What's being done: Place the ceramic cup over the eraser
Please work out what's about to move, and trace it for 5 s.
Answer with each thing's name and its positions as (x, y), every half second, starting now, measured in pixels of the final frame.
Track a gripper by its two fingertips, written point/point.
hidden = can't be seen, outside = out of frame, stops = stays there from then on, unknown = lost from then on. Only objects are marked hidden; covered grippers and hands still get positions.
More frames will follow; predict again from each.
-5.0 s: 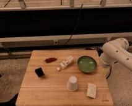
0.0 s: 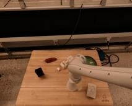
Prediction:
robot's right gripper: (78, 90)/(69, 77) (77, 89)/(70, 80) (76, 87)/(71, 82) (74, 85)/(73, 84) (75, 87)/(72, 83) (76, 87)/(73, 84) (77, 88)/(72, 84) (76, 88)/(72, 84) (74, 86)/(71, 84) (73, 85)/(70, 82) (72, 84)/(68, 80)

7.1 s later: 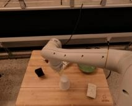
white ceramic cup: (65, 83) (65, 83) (65, 83) (65, 83) (65, 83) (65, 83) (65, 84) (65, 84) (63, 80) (55, 74) (48, 70)
robot's right gripper: (62, 77)/(54, 72) (67, 80)/(54, 72) (71, 82)/(58, 73) (70, 85)/(57, 76) (70, 86)/(58, 77) (71, 86)/(59, 77) (67, 84)/(62, 80) (65, 82)/(64, 81) (64, 78)/(64, 77) (56, 72)/(55, 72) (48, 67)/(47, 67)

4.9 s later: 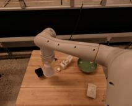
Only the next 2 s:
white ceramic cup: (48, 70) (44, 67) (40, 68) (38, 69) (39, 72)
robot's right gripper: (49, 68)/(48, 68) (44, 65)/(43, 65) (39, 64)/(38, 64) (36, 66)/(35, 66) (38, 70)/(36, 70)

